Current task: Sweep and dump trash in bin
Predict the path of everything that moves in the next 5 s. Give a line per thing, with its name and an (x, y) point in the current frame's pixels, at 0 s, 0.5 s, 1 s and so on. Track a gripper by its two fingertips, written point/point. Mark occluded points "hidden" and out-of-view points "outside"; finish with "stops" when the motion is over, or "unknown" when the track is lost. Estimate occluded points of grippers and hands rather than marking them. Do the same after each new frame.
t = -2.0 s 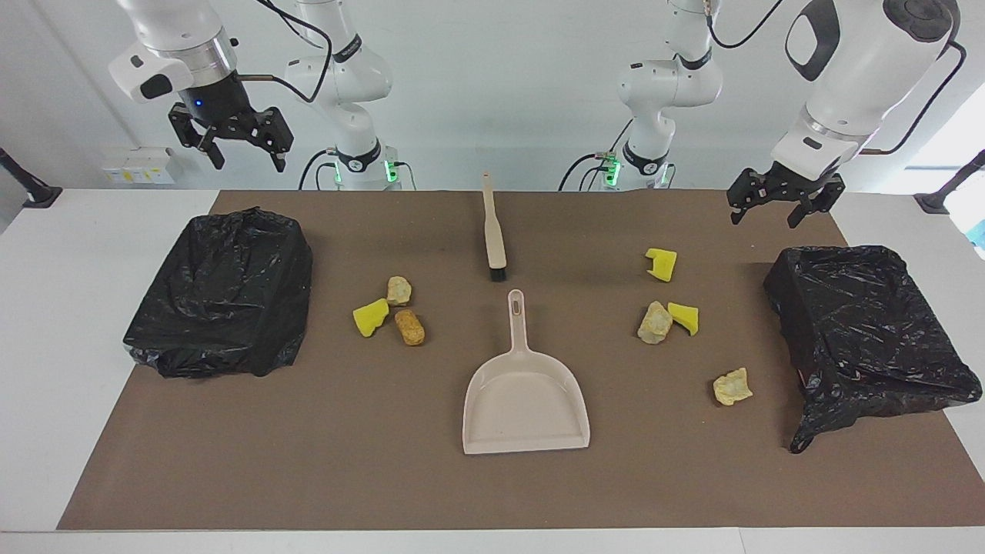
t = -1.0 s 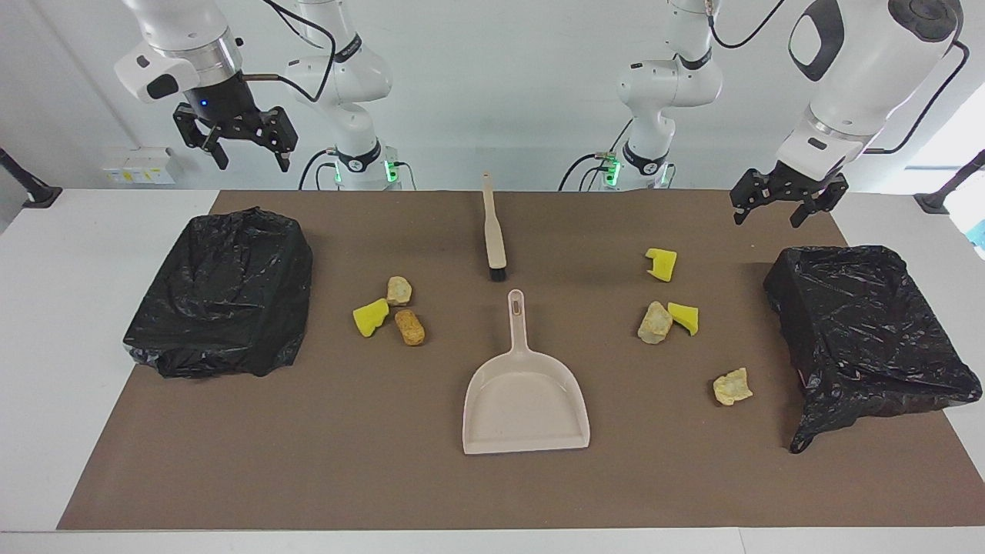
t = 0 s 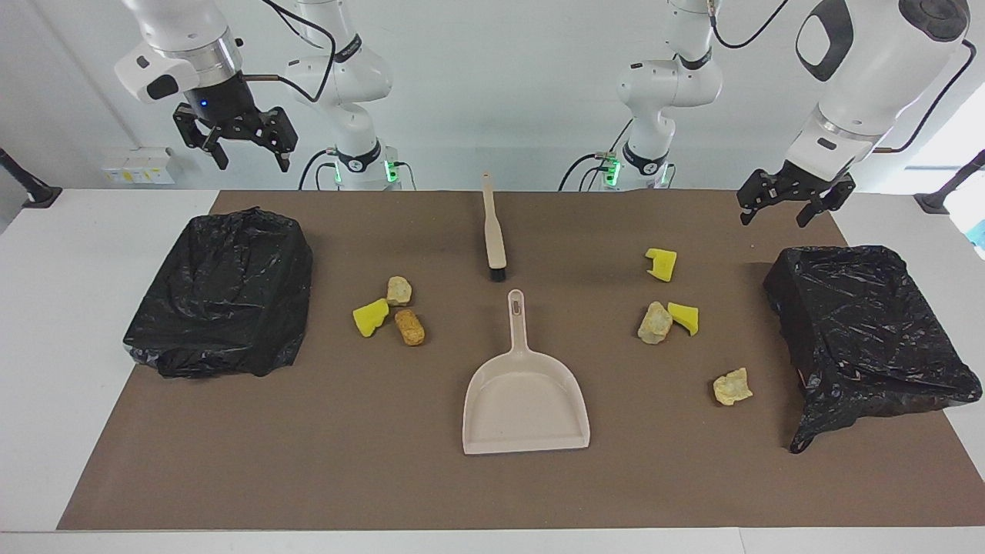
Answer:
robot's left gripper: (749, 221)/(801, 222) (749, 221)/(801, 222) (748, 221)/(800, 222) (698, 221)/(750, 227) (617, 229)/(664, 240) (554, 218)/(598, 227) (496, 204)/(535, 210) (473, 193)/(509, 199) (470, 200)/(506, 202) (476, 206)/(499, 207) (482, 208)/(492, 208)

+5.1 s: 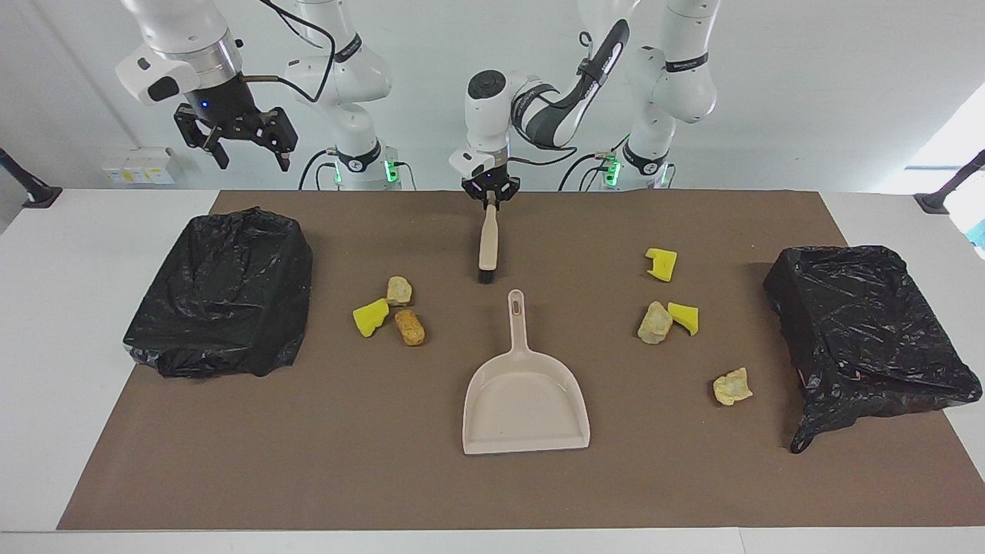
beige hand brush: (489, 235) (519, 246) (571, 275) (649, 327) (733, 382) (772, 372) (721, 348) (658, 320) (625, 292) (656, 298) (680, 276)
yellow sponge wedge: (683, 319) (683, 319) (683, 319) (683, 319) (683, 319) (683, 319) (683, 318) (660, 297) (639, 279) stops
tan bread chunk: (656, 322) (656, 322) (656, 322) (656, 322) (656, 322) (656, 322) (655, 321) (628, 297) (614, 272) stops
pale bread piece with orange crust: (733, 386) (733, 386) (733, 386) (733, 386) (733, 386) (732, 386) (686, 358) (626, 318) (594, 286) stops
robot's left gripper: (484, 208)/(494, 209) (507, 213)/(518, 213) (554, 238)/(565, 236) (626, 292)/(638, 291) (714, 336)/(727, 336) (771, 333)/(785, 336) (740, 314)/(751, 320) (690, 292)/(698, 301) (659, 273)/(665, 282) (678, 262)/(689, 268) (680, 238)/(692, 240)
robot's right gripper: (227, 165)/(283, 167) (227, 165)/(284, 167) (242, 170)/(297, 170) (329, 242)/(380, 244) (417, 314)/(465, 316) (477, 326)/(523, 326) (495, 329)/(539, 328) (513, 328)/(527, 327) (513, 321)/(518, 321) (499, 320)/(503, 320) (486, 316)/(520, 314)

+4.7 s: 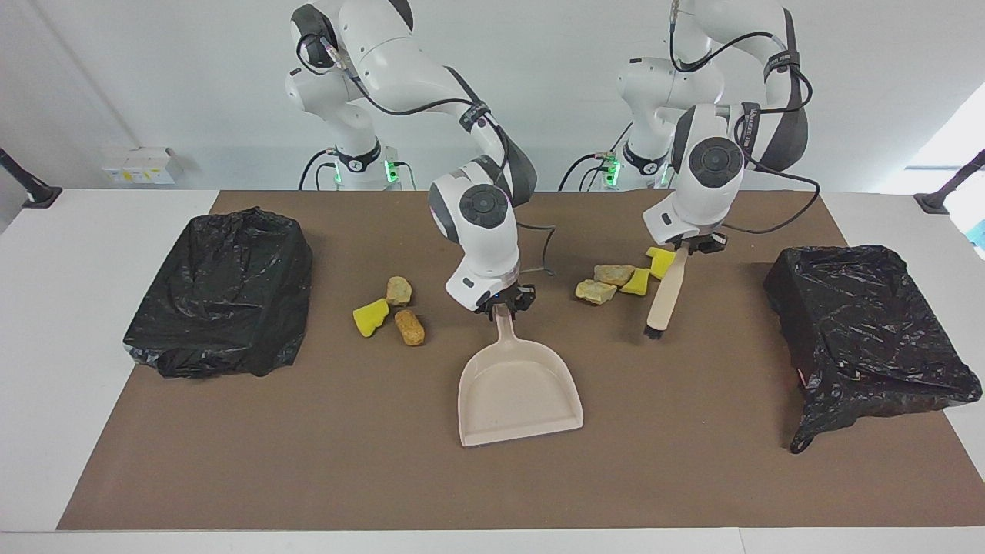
beige hand brush: (668, 289) (688, 266) (690, 249) (692, 239) (659, 231) (636, 236) (626, 245) (614, 253) (572, 269) (561, 282) (615, 301)
beige dustpan: (517, 385) (517, 385) (512, 385) (506, 383) (506, 340) (506, 311) stops
notched yellow sponge piece: (662, 262) (662, 262) (662, 262) (662, 262) (656, 269) (646, 277) (631, 286) (617, 297) (611, 319) (609, 332) (609, 332)
yellow sponge wedge: (636, 282) (636, 282) (636, 282) (636, 282) (634, 289) (631, 295) (616, 300) (602, 305) (606, 349) (608, 374) (608, 374)
tan bread chunk: (614, 274) (614, 274) (614, 274) (614, 274) (614, 274) (608, 274) (596, 273) (580, 274) (547, 300) (525, 319) (522, 328)
pale bread piece with orange crust: (594, 291) (594, 291) (594, 291) (594, 291) (594, 291) (593, 292) (584, 294) (577, 296) (575, 332) (574, 353) (574, 353)
robot's left gripper: (679, 250)/(691, 254) (685, 226)/(697, 226) (676, 209)/(687, 207) (661, 211)/(670, 204) (632, 203)/(640, 197) (607, 213)/(615, 208) (602, 222)/(611, 219) (592, 224)/(601, 222) (548, 232)/(557, 231) (529, 245)/(539, 245) (597, 270)/(608, 269)
robot's right gripper: (494, 318)/(511, 317) (487, 316)/(519, 314) (495, 317)/(509, 316) (476, 315)/(490, 311) (438, 301)/(447, 290) (439, 301)/(443, 288) (453, 293)/(456, 281) stops

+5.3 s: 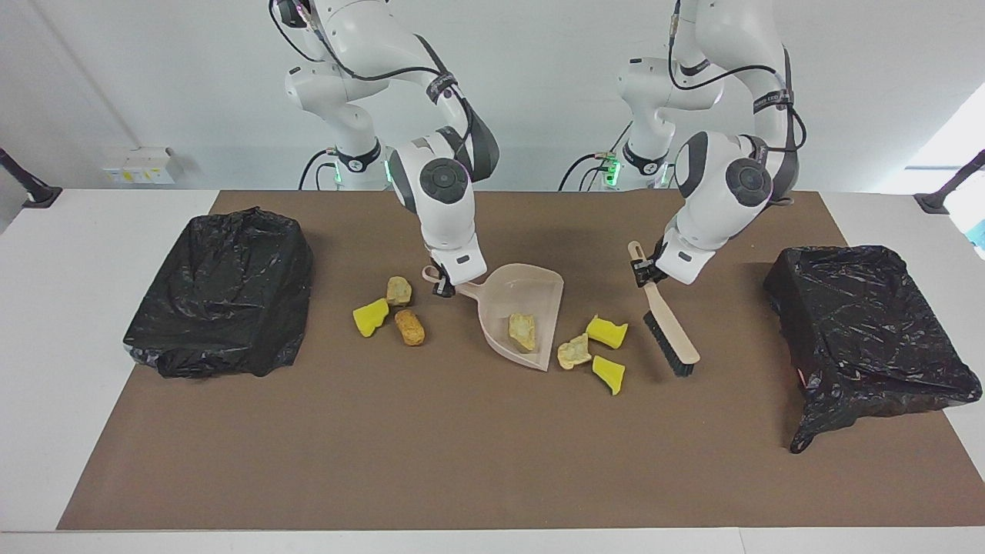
beige hand brush: (665, 320) (634, 327) (570, 306) (546, 289) (589, 306) (587, 304) (547, 279) (534, 255) (555, 257) (585, 270) (575, 268)
beige dustpan: (514, 311) (514, 311) (514, 311) (514, 311) (509, 315) (498, 321) (491, 315) (488, 313) (485, 309) stops
notched yellow sponge piece: (608, 331) (598, 327) (543, 297) (522, 288) (558, 303) (565, 308) hidden (549, 289) (545, 286) (539, 282) (532, 280)
yellow sponge wedge: (608, 374) (605, 373) (548, 342) (524, 326) (529, 335) (516, 342) (511, 336) (509, 333) (509, 327) (508, 320) (509, 319)
tan bread chunk: (523, 331) (523, 331) (501, 323) (492, 316) (487, 318) (474, 321) (470, 317) stops
pale bread piece with orange crust: (574, 352) (573, 351) (526, 331) (506, 321) (504, 324) (490, 329) (486, 324) (484, 322) (483, 319) stops
robot's left gripper: (640, 285)/(651, 283) (627, 295)/(638, 296) (570, 270)/(581, 273) (545, 251)/(556, 254) (586, 270)/(597, 271) (583, 269)/(595, 270) (534, 245)/(546, 246) (521, 220)/(533, 220) (539, 219)/(550, 218) (566, 239)/(576, 238) (528, 230)/(539, 231)
robot's right gripper: (451, 292)/(456, 281) (451, 292)/(456, 280) (451, 292)/(456, 280) (451, 292)/(456, 280) (445, 293)/(451, 282) (429, 297)/(436, 285) (426, 294)/(432, 282) (424, 292)/(429, 280) (423, 293)/(428, 281) (417, 294)/(420, 282) (426, 290)/(429, 278)

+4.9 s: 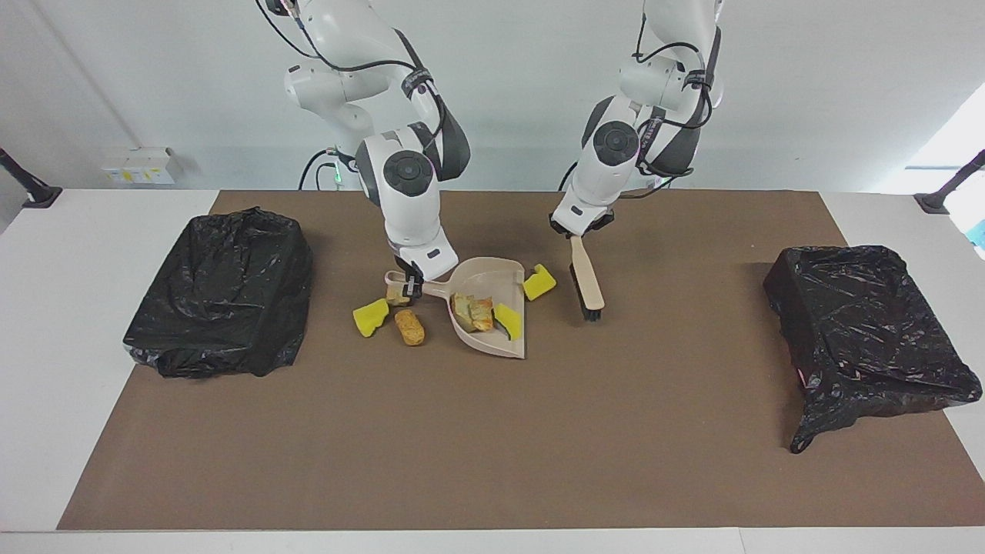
beige hand brush: (585, 271) (522, 252) (562, 274) (557, 271) (510, 248) (531, 254) (546, 247) (534, 235) (534, 237) (525, 237) (525, 237)
beige dustpan: (482, 305) (491, 299) (486, 302) (482, 305) (486, 303) (478, 308) (422, 300) (302, 248) (201, 231) (185, 245) (177, 246)
notched yellow sponge piece: (539, 282) (496, 271) (516, 288) (511, 291) (492, 279) (492, 283) (442, 275) (330, 220) (231, 208) (209, 222) (207, 223)
yellow sponge wedge: (508, 320) (517, 314) (539, 319) (537, 311) (514, 306) (506, 311) (452, 304) (336, 246) (238, 229) (223, 245) (231, 248)
tan bread chunk: (465, 311) (472, 306) (468, 309) (463, 311) (468, 309) (460, 312) (398, 303) (276, 252) (175, 233) (159, 248) (172, 251)
pale bread piece with orange crust: (482, 314) (489, 309) (486, 311) (480, 314) (485, 314) (478, 317) (419, 307) (299, 255) (200, 236) (185, 252) (200, 258)
robot's left gripper: (538, 232)/(548, 233) (516, 227)/(527, 228) (551, 245)/(562, 245) (543, 241)/(553, 241) (505, 220)/(515, 222) (520, 225)/(530, 225) (533, 217)/(543, 216) (521, 208)/(531, 207) (518, 210)/(533, 208) (520, 227)/(556, 220) (598, 261)/(635, 254)
robot's right gripper: (424, 291)/(427, 278) (427, 290)/(430, 277) (420, 292)/(423, 280) (418, 293)/(422, 281) (422, 291)/(426, 279) (416, 293)/(420, 281) (361, 279)/(368, 267) (224, 227)/(233, 214) (107, 203)/(118, 192) (93, 220)/(102, 208) (89, 226)/(95, 212)

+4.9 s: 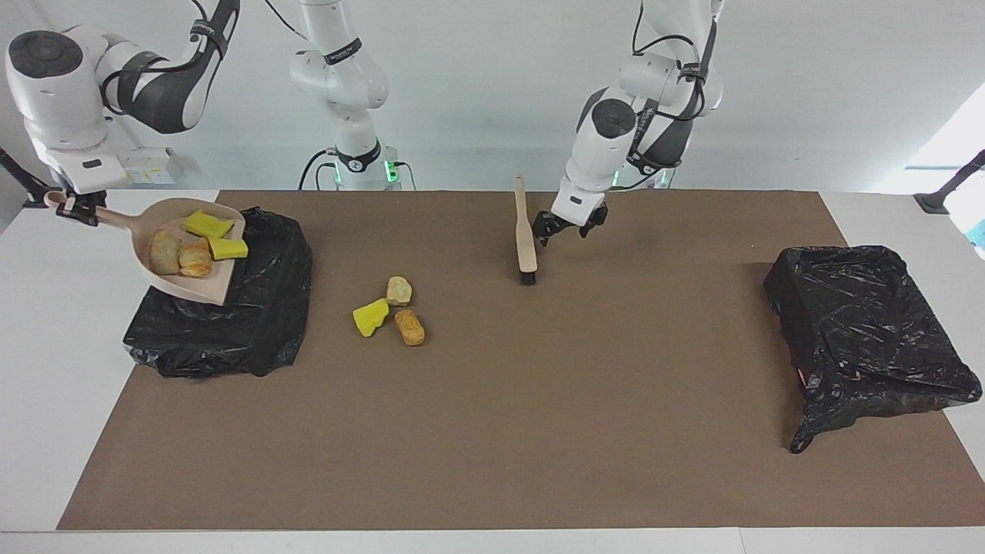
beige dustpan: (178, 246) (169, 245) (164, 244) (163, 238) (164, 235) (167, 237) (155, 223) (255, 225) (322, 244) (401, 291) (497, 352)
notched yellow sponge piece: (208, 223) (200, 225) (197, 226) (202, 224) (208, 222) (220, 223) (237, 233) hidden (240, 237) stops
yellow sponge wedge: (228, 248) (250, 249) (260, 249) (260, 249) (260, 249) (260, 249) (266, 240) hidden (268, 237) stops
tan bread chunk: (166, 251) (201, 252) (212, 255) (213, 255) (213, 255) (221, 254) (247, 258) hidden (251, 262) stops
pale bread piece with orange crust: (195, 257) (222, 265) (232, 270) stops
robot's left gripper: (582, 258)/(619, 251) (680, 267)/(721, 265) (746, 255)/(791, 255) (770, 231)/(821, 231) stops
robot's right gripper: (90, 225)/(96, 212) (87, 228)/(90, 214) (74, 214)/(80, 199) (82, 196)/(89, 181) (102, 188)/(110, 175) (85, 169)/(93, 154) (83, 125)/(95, 113) (193, 153)/(209, 145) (315, 183)/(332, 179) (434, 252)/(449, 252) (503, 297)/(518, 297)

